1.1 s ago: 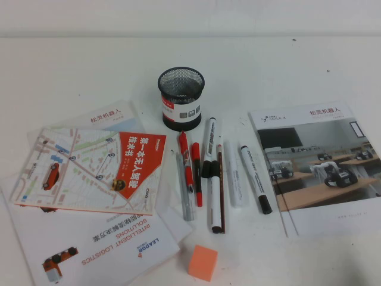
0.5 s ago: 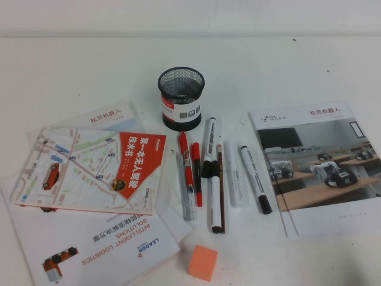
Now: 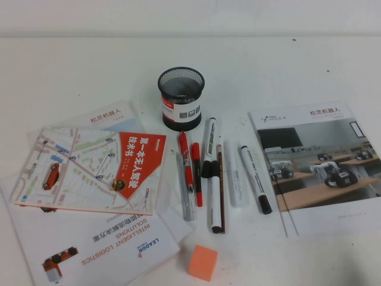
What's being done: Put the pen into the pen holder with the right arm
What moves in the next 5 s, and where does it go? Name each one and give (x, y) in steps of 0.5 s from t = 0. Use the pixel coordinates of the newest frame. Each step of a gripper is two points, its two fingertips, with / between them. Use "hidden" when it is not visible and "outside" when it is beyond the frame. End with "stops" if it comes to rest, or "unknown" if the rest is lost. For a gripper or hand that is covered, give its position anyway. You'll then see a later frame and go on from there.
white marker with black cap: (256, 179) (256, 179) (256, 179) (256, 179) (256, 179) (256, 179) (256, 179) (256, 179) (256, 179) (260, 177) (254, 150)
robot's right gripper: outside outside outside outside outside (334, 202)/(334, 202) (266, 164)/(266, 164) (250, 187)/(257, 184) (253, 178)/(271, 174) (257, 183)/(269, 180) (252, 156)/(258, 154)

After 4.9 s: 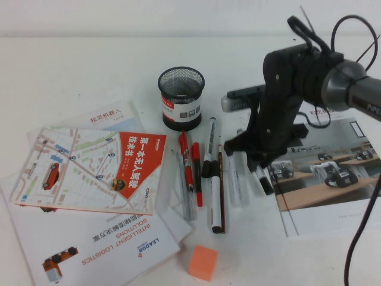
white marker with black cap: (255, 162) (251, 103) (203, 36) (185, 60) (180, 82) stops
robot's right gripper: (253, 167)/(259, 165) (246, 112)/(253, 112) (198, 39)/(204, 38) (177, 53)/(186, 51) (191, 22)/(193, 21) (271, 14)/(271, 14) (314, 72)/(314, 72) (374, 133)/(374, 133) outside outside outside

